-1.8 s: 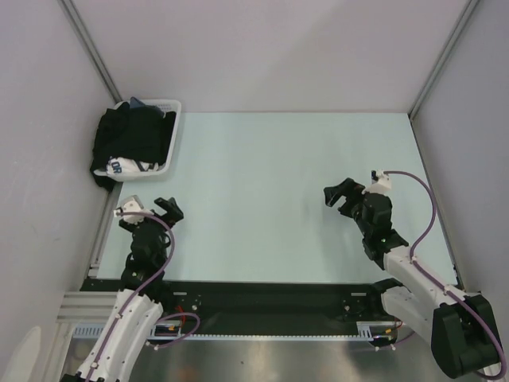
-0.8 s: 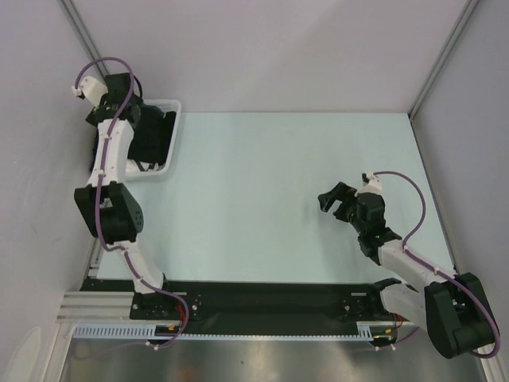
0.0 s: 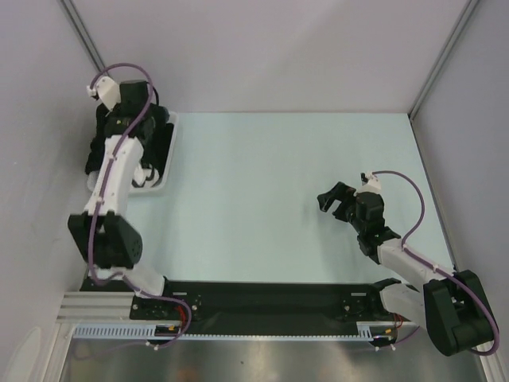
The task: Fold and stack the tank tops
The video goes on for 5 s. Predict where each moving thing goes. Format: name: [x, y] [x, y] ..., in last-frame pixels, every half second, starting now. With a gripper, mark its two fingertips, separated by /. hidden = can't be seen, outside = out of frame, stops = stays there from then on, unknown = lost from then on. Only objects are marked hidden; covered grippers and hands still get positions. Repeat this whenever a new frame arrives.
blue printed tank top: [147, 122] [167, 183] [191, 159] [217, 160] [300, 160] [283, 181] [289, 182] [288, 185] [289, 195] [292, 201] [311, 202]
black tank top: [126, 142] [131, 151] [149, 143] [195, 131] [279, 136] [250, 152] [263, 160] [249, 166] [253, 176] [260, 184] [269, 197]
white laundry basket: [135, 153] [127, 175] stops
white tank top with navy trim: [129, 174] [127, 192] stops
navy tank top with red trim: [157, 146] hidden hidden hidden [152, 158] stops
robot's left gripper: [134, 119]/[134, 119] [93, 99]/[93, 99] [131, 90]/[131, 90] [179, 67]/[179, 67] [270, 79]/[270, 79] [249, 99]/[249, 99] [257, 115]/[257, 115] [241, 119]/[241, 119] [246, 130]/[246, 130] [265, 144]/[265, 144] [230, 160]/[252, 154]
robot's right gripper: [319, 196]/[339, 204] [319, 196]/[339, 203] [319, 196]/[339, 203] [320, 195]/[340, 203] [322, 193]/[343, 200] [302, 203]/[323, 203] [278, 215]/[296, 205] [281, 204]/[301, 196] [280, 208]/[297, 196] [285, 205]/[286, 204] [358, 193]/[358, 193]

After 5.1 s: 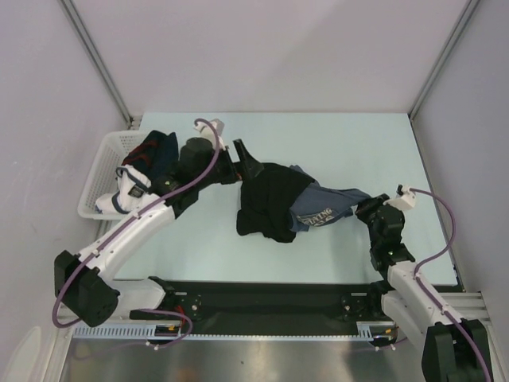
blue printed tank top: [318, 202] [317, 202] [314, 203] [297, 208] [296, 208] [296, 208] [294, 208] [292, 208] [291, 207] [265, 194] [246, 195]
black tank top: [271, 201] [271, 201] [262, 196] [177, 153] [138, 158] [110, 167] [114, 177] [116, 181] stops
robot's left gripper: [239, 170]/[262, 167] [243, 216]/[268, 218] [243, 207]/[243, 207] [139, 117]/[139, 117] [49, 111]/[49, 111] [58, 139]/[57, 108] [168, 142]/[191, 128] [247, 205]/[270, 210] [268, 205]/[272, 206] [236, 152]/[236, 152] [159, 143]/[159, 143]
robot's right gripper: [362, 198]/[362, 198] [360, 201]/[360, 201] [359, 201]/[359, 201] [363, 202]/[363, 202] [361, 203]/[361, 203] [360, 203]/[360, 203] [338, 194]/[338, 194] [341, 196]/[341, 196] [342, 196]/[342, 196] [335, 193]/[338, 194] [302, 192]/[322, 190]

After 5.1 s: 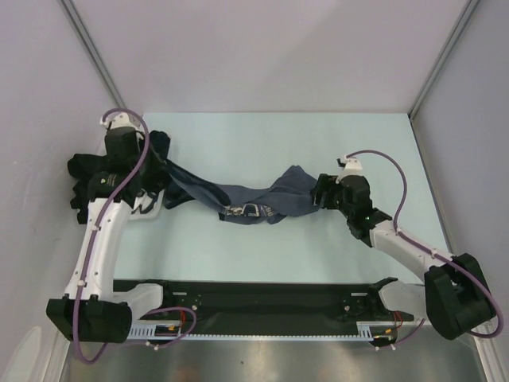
robot's left gripper: [159, 157]/[159, 157] [187, 179]/[208, 174] [217, 208]/[236, 207] [221, 207]/[234, 206] [227, 203]/[227, 203] [203, 180]/[203, 180] [198, 181]/[198, 181] [198, 182]/[198, 182] [200, 190]/[200, 190] [203, 191]/[203, 191] [203, 186]/[203, 186]
robot's right gripper: [311, 191]/[332, 191] [323, 196]/[337, 198] [327, 196]/[337, 199] [327, 197]/[337, 200] [328, 200]/[332, 201] [330, 199]/[330, 199] [317, 217]/[328, 220] [310, 227]/[312, 227] [309, 221]/[309, 221] [308, 214]/[320, 217] [309, 225]/[324, 227]

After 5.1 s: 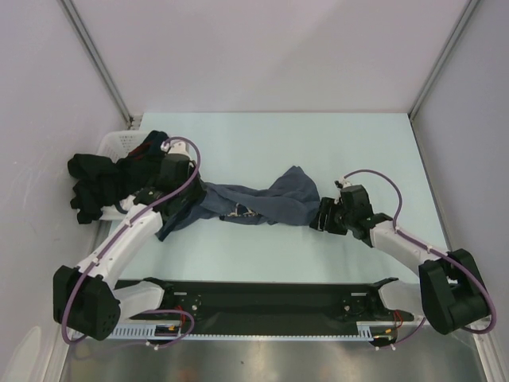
blue printed tank top: [247, 202] [247, 202] [247, 202] [249, 196] [260, 169] [271, 187] [281, 205] [290, 208] [295, 184] [296, 180] [296, 180]
robot's left gripper: [204, 185]/[204, 185] [204, 184]/[204, 184] [205, 185]/[205, 185] [205, 185]/[205, 185] [181, 123]/[181, 123] [110, 157]/[110, 157] [211, 139]/[211, 139] [244, 137]/[244, 137] [231, 131]/[253, 125] [231, 180]/[257, 180] [235, 210]/[260, 212]
robot's right gripper: [311, 225]/[323, 227] [315, 226]/[324, 228] [310, 216]/[319, 218] [316, 214]/[316, 214] [329, 140]/[329, 140] [368, 170]/[368, 170] [344, 154]/[344, 154] [357, 150]/[357, 150] [359, 143]/[369, 154] [373, 185]/[382, 196] [377, 223]/[386, 234]

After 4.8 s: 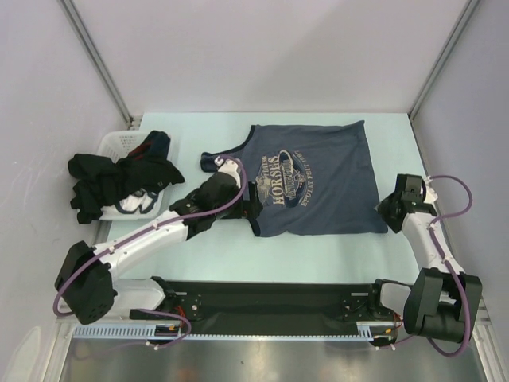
robot's left gripper: [236, 205]/[261, 206] [234, 222]/[259, 224] [232, 231]/[257, 233] [254, 243]/[274, 246] [259, 237]/[270, 236] [260, 235]/[260, 235] [262, 237]/[262, 237] [266, 212]/[266, 212] [256, 194]/[256, 194] [253, 181]/[253, 181] [234, 168]/[256, 165]
robot's right gripper: [380, 212]/[389, 222] [376, 223]/[384, 234] [391, 228]/[391, 228] [391, 229]/[391, 229] [390, 230]/[390, 230] [393, 230]/[393, 230] [395, 231]/[395, 231] [400, 200]/[400, 200] [391, 179]/[391, 179] [381, 175]/[381, 175] [383, 164]/[393, 179]

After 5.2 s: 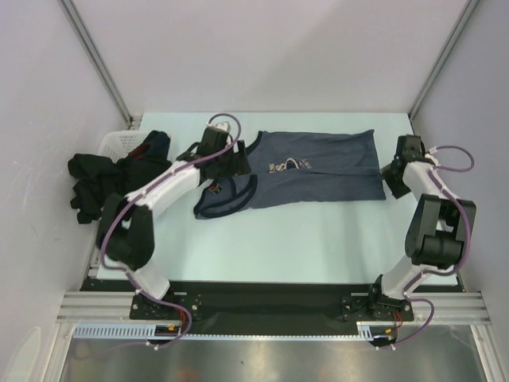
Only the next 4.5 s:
robot's left gripper: [228, 174]/[250, 170] [211, 209]/[235, 205] [200, 216]/[224, 210] [195, 215]/[206, 211] [201, 211]/[201, 211] [194, 184]/[194, 184] [185, 184]/[201, 179] [230, 200]/[242, 198] [254, 213]/[266, 206] [253, 206]/[260, 198]
robot's right gripper: [386, 180]/[394, 193] [379, 189]/[385, 201] [382, 192]/[382, 192] [382, 193]/[382, 193] [383, 196]/[383, 196] [387, 206]/[387, 206] [388, 212]/[388, 212] [389, 214]/[389, 214] stops

